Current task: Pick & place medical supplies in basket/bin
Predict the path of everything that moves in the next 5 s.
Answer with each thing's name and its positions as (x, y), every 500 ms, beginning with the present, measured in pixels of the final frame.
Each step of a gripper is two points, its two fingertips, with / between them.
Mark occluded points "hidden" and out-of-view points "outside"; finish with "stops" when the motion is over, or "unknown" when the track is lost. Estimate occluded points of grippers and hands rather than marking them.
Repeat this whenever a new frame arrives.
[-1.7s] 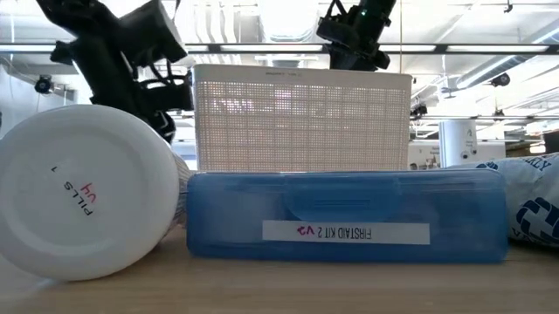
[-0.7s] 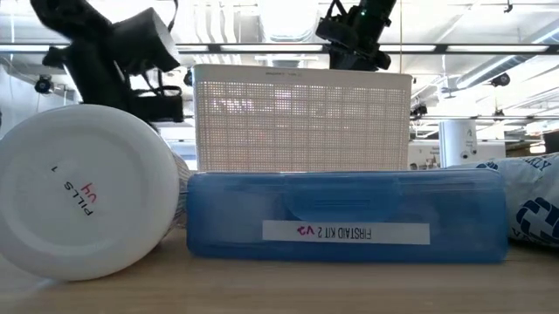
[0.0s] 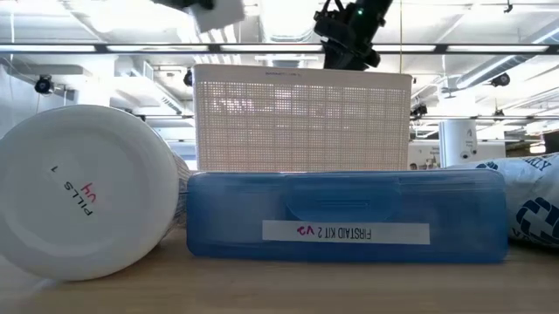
translucent grey packet: hidden hidden hidden hidden hidden hidden (119, 105) (189, 25) (248, 59) hidden hidden
robot's left gripper: (211, 15)/(218, 6) (244, 65)/(253, 57) (233, 38)/(245, 22) (158, 80)/(150, 62) (164, 160)/(138, 161) (177, 206)/(152, 218) (99, 155)/(88, 154) outside (274, 65)/(281, 50) (232, 7)/outside outside
robot's right gripper: (323, 86)/(334, 90) (327, 76)/(336, 81) (331, 70)/(343, 74) (326, 65)/(337, 70) (321, 62)/(332, 67) (322, 62)/(333, 67) (323, 63)/(333, 67) (320, 65)/(331, 68) (343, 65)/(354, 69) (354, 50)/(365, 54) (512, 118)/(514, 132)

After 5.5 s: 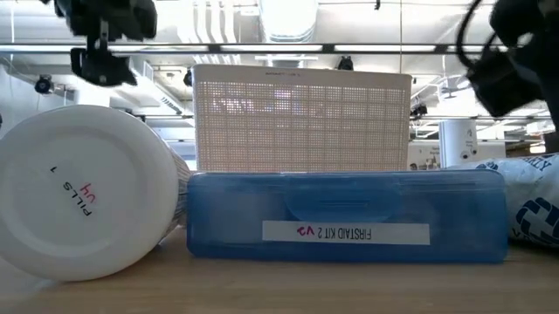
white pill bottle: (89, 193) (88, 193) (88, 193) (72, 191) (35, 188) (19, 190) hidden hidden hidden (3, 187) (15, 183)
blue first aid kit case: (347, 216) (347, 216) (347, 216) (316, 217) (239, 218) (230, 218) (218, 217) (218, 217) (218, 217) (215, 217) (199, 218)
white Vakly package with blue logos: (517, 199) (515, 200) (513, 200) (502, 196) (479, 185) (482, 160) (485, 157) (487, 174) (472, 211) (467, 218) (456, 191)
robot's left gripper: (135, 79)/(140, 40) (190, 65)/(187, 19) (262, 72)/(263, 16) (347, 77)/(344, 30) (401, 119)/(419, 71) (374, 168)/(396, 147) (385, 181)/(415, 159) (411, 144)/(448, 114) (400, 177)/(436, 155) (376, 133)/(404, 105) (344, 137)/(363, 121)
robot's right gripper: outside outside outside (518, 159)/(547, 210) (468, 90)/(481, 147) (427, 62)/(440, 119) (436, 95)/(474, 143) (460, 111)/(501, 140) (471, 185)/(513, 213) (479, 218)/(521, 249) (452, 206)/(467, 220)

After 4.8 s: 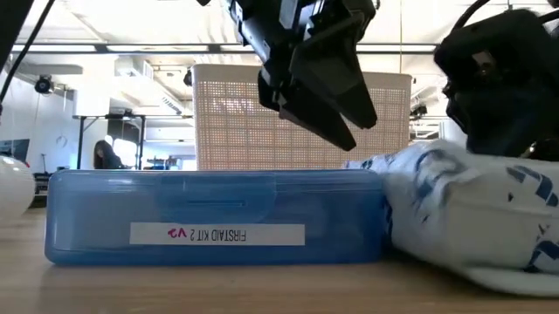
white pill bottle: (9, 188) (23, 177) (16, 176) (10, 178) stops
blue first aid kit case: (215, 217) (176, 219) (168, 219) stops
white Vakly package with blue logos: (461, 211) (448, 160) (461, 201) (461, 201) (461, 201) (464, 202) (472, 205) (480, 178) (482, 172) (436, 114) (354, 3)
robot's left gripper: (351, 135)/(370, 118) (332, 105)/(351, 84) outside (357, 17)/outside (373, 119)/(406, 81) (378, 144)/(412, 108) (412, 189)/(457, 156) (399, 209)/(443, 182) (392, 184)/(432, 161) (357, 18)/outside outside
robot's right gripper: (454, 203)/(486, 231) (451, 178)/(454, 181) (407, 19)/(407, 19) (516, 123)/(519, 127) (504, 161)/(524, 186) (481, 145)/(504, 194) (499, 173)/(521, 220) (468, 147)/(484, 204) (457, 141)/(474, 188) (452, 129)/(461, 159) outside

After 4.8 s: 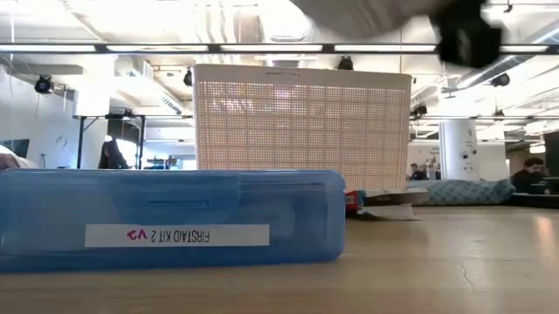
white pill bottle: (7, 179) (7, 179) (7, 179) (7, 179) (5, 180) (2, 181) (27, 71) (152, 33) (242, 24) hidden hidden
white Vakly package with blue logos: (371, 4) (328, 2) (320, 92) hidden hidden hidden hidden hidden hidden hidden hidden
robot's left gripper: outside outside outside outside outside outside outside outside (240, 67)/(259, 52) (251, 37)/(270, 8) (182, 28)/outside
robot's right gripper: outside/(386, 18) outside/(345, 9) (307, 77)/(324, 87) (304, 43)/(321, 58) (318, 54)/(335, 66) (319, 55)/(335, 67) (327, 40)/(343, 50) outside/(375, 3) (399, 1)/(415, 14) (437, 46)/(450, 55) (377, 56)/(378, 82)

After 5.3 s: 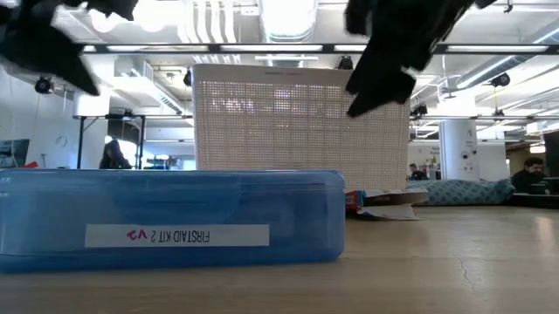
flat white pack: hidden hidden hidden hidden hidden hidden hidden (162, 31) hidden (258, 48) hidden
robot's left gripper: (104, 85)/(137, 20) (96, 129)/(133, 73) (97, 128)/(133, 73) (121, 117)/(156, 60) (176, 117)/(207, 71) (184, 178)/(222, 168) (178, 186)/(205, 200) (125, 153)/(131, 154) outside (253, 52)/(263, 45) (253, 54)/(274, 32)
robot's right gripper: (347, 96)/(349, 116) (297, 160)/(311, 170) (308, 213)/(321, 214) (294, 1)/(305, 14) (318, 30)/(335, 48) (334, 24)/(350, 42) (335, 37)/(352, 54) (335, 37)/(351, 54) (322, 18)/(338, 39) outside/(343, 12) (334, 7)/(348, 29)

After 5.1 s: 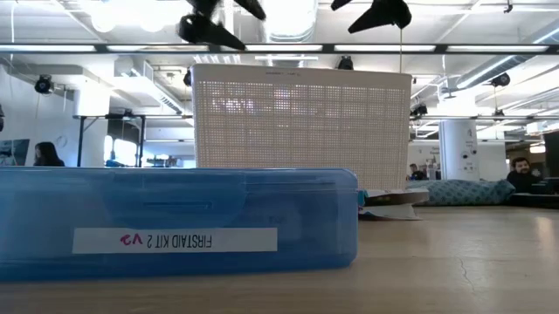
white mesh basket: (301, 131) (301, 131) (301, 131) (302, 131) (307, 131) (312, 132) stops
red pouch: hidden hidden hidden hidden hidden (179, 114) (206, 21) hidden hidden hidden hidden
robot's left gripper: (246, 42)/(265, 15) (163, 93)/(167, 74) (175, 143)/(183, 132) (218, 171)/(231, 176) (233, 203)/(246, 208) (205, 188)/(209, 187) outside (278, 42)/(284, 33) (269, 43)/(287, 23) (184, 46)/(199, 25) (120, 123)/(153, 93)
robot's right gripper: (332, 11)/(348, 32) (303, 22)/(321, 40) (291, 15)/(309, 32) (296, 20)/(314, 36) (310, 37)/(328, 50) (307, 28)/(324, 43) outside outside outside (397, 21)/(402, 55) (328, 122)/(357, 139)

